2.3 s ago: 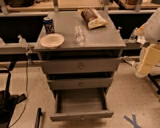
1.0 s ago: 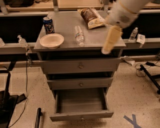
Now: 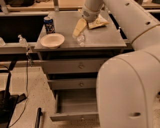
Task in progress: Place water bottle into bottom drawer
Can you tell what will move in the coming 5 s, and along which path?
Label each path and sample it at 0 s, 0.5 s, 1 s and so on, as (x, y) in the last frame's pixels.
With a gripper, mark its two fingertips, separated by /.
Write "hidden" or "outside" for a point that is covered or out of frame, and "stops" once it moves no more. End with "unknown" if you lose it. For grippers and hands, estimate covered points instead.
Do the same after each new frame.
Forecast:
clear plastic water bottle: (80, 36) (80, 36) (80, 36) (80, 36) (84, 32) (93, 31) (95, 32) (97, 39) (100, 46) (102, 52) (101, 55)
robot gripper with yellow fingers: (74, 37)/(85, 23) (71, 38)/(85, 29) (68, 40)/(86, 35) (75, 40)/(84, 36) (82, 38)/(87, 33) (92, 37)/(96, 31) (93, 39)/(98, 32) (96, 46)/(100, 39) (100, 53)/(103, 45) (102, 58)/(104, 51) (102, 62)/(103, 54)

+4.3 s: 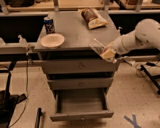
clear plastic water bottle: (102, 50) (101, 54) (100, 58) (99, 62) (98, 64) (96, 69) (93, 83) (92, 94) (92, 97) (91, 99) (88, 103)
robot gripper with yellow fingers: (102, 57)/(104, 49) (102, 61)/(104, 53) (102, 65)/(103, 56) (101, 69)/(101, 59) (100, 71)/(100, 60) (98, 75)/(97, 65) (97, 88)/(95, 79) (97, 98)/(93, 90) (96, 101)/(93, 93) (93, 103)/(91, 95) (90, 107)/(89, 99)

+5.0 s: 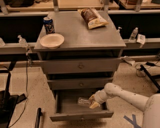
clear plastic water bottle: (88, 103) (89, 103) (88, 103) (87, 104) (87, 105) (87, 105) (87, 105) (87, 106) (87, 106) stops
robot gripper with yellow fingers: (90, 107)/(89, 99) (91, 107)/(89, 100) (90, 107)/(89, 100) (90, 108)/(88, 101) (90, 108)/(88, 101) (90, 109)/(88, 102) (90, 109)/(87, 101) (90, 110)/(87, 97) (90, 110)/(87, 96) (90, 110)/(88, 96) (90, 110)/(88, 99)

